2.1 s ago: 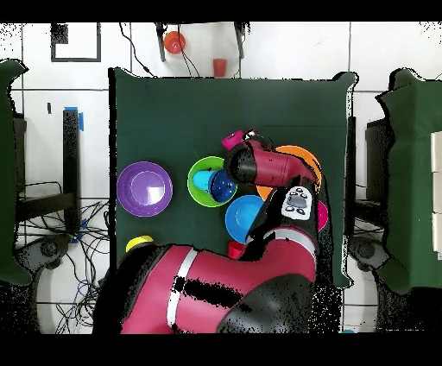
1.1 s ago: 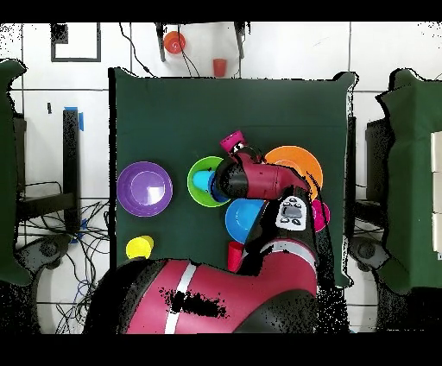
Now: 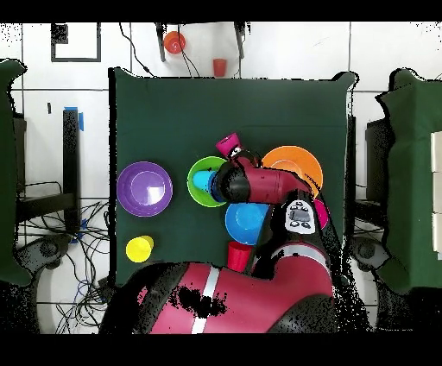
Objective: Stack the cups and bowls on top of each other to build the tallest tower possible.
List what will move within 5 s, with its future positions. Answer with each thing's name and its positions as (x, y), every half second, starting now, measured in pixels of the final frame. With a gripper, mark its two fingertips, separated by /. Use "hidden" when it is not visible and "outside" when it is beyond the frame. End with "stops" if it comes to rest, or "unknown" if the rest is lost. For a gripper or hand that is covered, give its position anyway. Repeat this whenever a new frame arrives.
large orange bowl: (289, 178) (289, 178) (290, 178) (295, 183) (300, 190) (303, 197) (305, 201) (306, 202) (307, 202) (306, 200) (304, 194)
small pink bowl: (314, 216) (314, 216) (314, 216) (315, 222) (319, 231) (322, 237) (325, 241) stops
gripper: (245, 147)/(255, 155) (244, 146)/(254, 154) (252, 142)/(262, 150) (265, 142)/(274, 151) (273, 148)/(282, 156) (271, 156)/(281, 163) (268, 159)/(278, 166) (270, 161)/(281, 168) (289, 175)/(299, 183) (288, 187)/(298, 194) (284, 187)/(294, 192)

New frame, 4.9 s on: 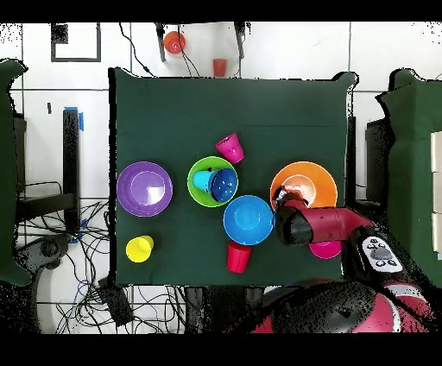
large orange bowl: (304, 195) (304, 192) (304, 186) (303, 180) (303, 180) (303, 180) (303, 180) (303, 180) (303, 178) (301, 176) (295, 175)
gripper: (284, 187)/(294, 192) (284, 185)/(295, 190) (285, 178)/(296, 183) (285, 174)/(296, 179) (292, 169)/(303, 176) (289, 158)/(301, 164) (277, 154)/(288, 161) (267, 156)/(278, 163) (262, 161)/(273, 168) (260, 163)/(270, 169) (259, 161)/(269, 167)

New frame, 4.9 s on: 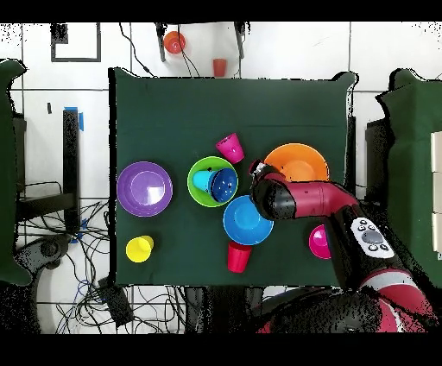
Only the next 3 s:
gripper: (260, 161)/(270, 167) (262, 161)/(268, 165) (261, 161)/(267, 165) (262, 161)/(268, 164) (272, 165)/(272, 166) (269, 168)/(269, 168) (279, 167)/(279, 167)

